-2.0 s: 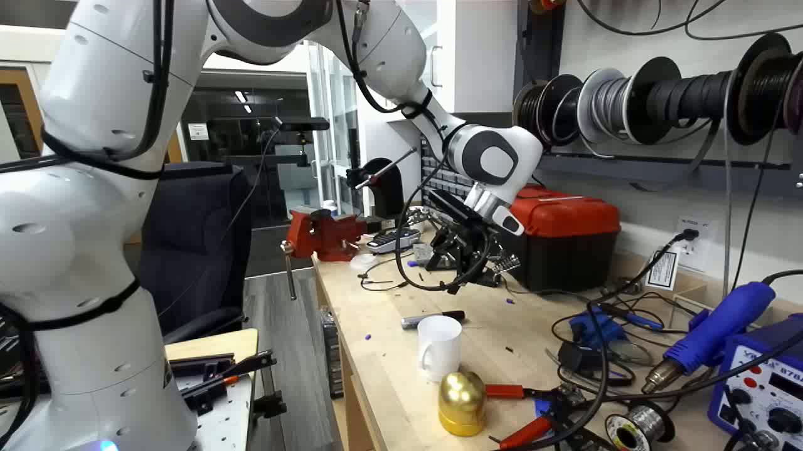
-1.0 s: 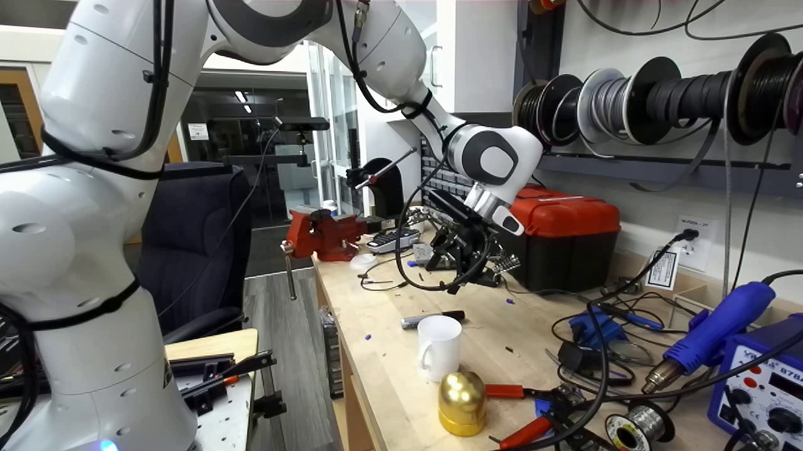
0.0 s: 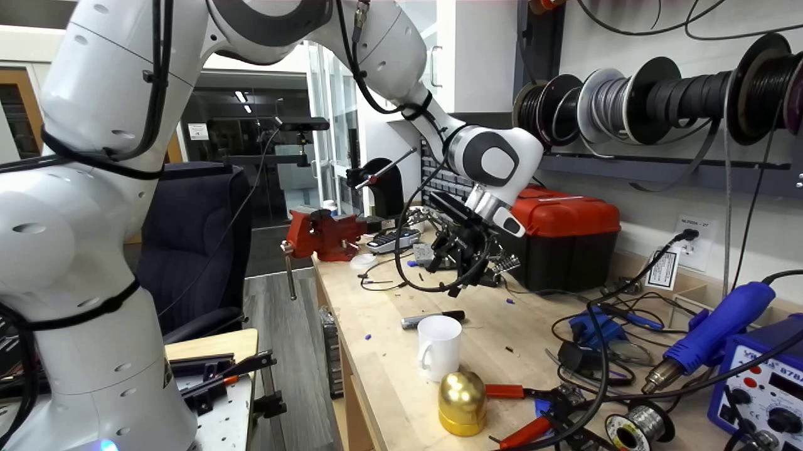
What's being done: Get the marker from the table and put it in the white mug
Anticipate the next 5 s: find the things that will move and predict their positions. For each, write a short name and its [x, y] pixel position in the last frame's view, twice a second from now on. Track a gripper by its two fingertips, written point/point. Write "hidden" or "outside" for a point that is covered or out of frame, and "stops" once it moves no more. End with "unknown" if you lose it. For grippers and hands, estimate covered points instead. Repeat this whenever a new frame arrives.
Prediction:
gray marker with black cap: [433, 319] [433, 319] [433, 319] [433, 319] [433, 319] [433, 318] [435, 315] [438, 308] [436, 294] [434, 281] [432, 269]
gripper: [451, 296]/[432, 274] [447, 303]/[430, 282] [445, 310]/[429, 290] [441, 319]/[426, 299] [439, 324]/[424, 303] [433, 325]/[426, 315] [433, 322]/[430, 319] [442, 313]/[439, 310] [440, 301]/[438, 298] [436, 288]/[435, 284] [432, 276]/[432, 272]

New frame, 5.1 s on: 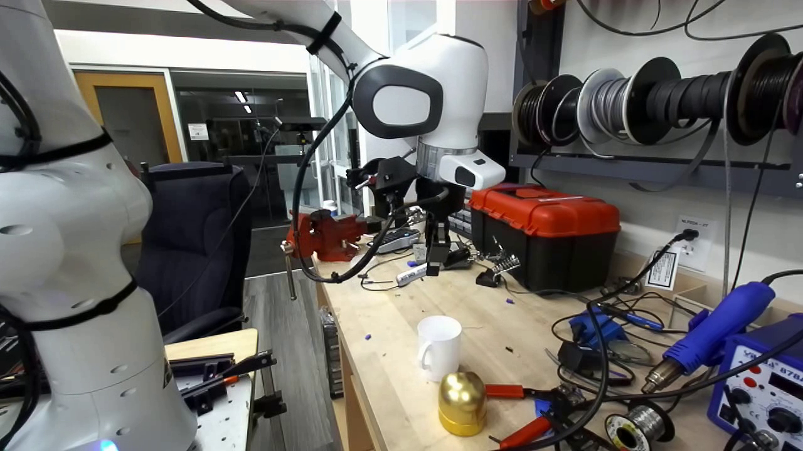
gray marker with black cap: [432, 267] [446, 261] [460, 274] [462, 287] [457, 292] [450, 293] [445, 295] [450, 299] [453, 299] [456, 298] [453, 306]
gripper: [432, 274]/[431, 269] [447, 268]/[446, 264] [460, 281]/[460, 276] [463, 296]/[463, 291] [459, 299]/[460, 294] [449, 299]/[451, 295] [441, 300]/[444, 297] [448, 306]/[452, 302] [460, 295]/[463, 291] [458, 302]/[461, 299] [454, 307]/[457, 304]

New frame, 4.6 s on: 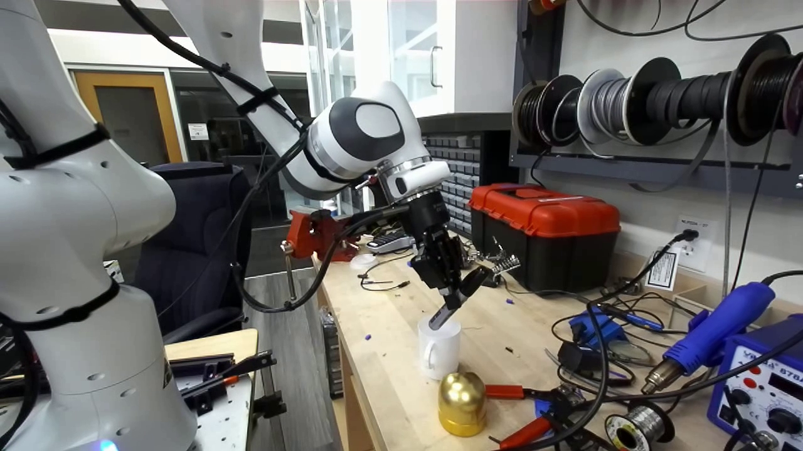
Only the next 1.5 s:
gray marker with black cap: [457, 298] [453, 308] [449, 319] [445, 327]
gripper: [457, 304]/[460, 301] [454, 306]/[457, 303] [449, 307]/[457, 296] [440, 307]/[456, 288]

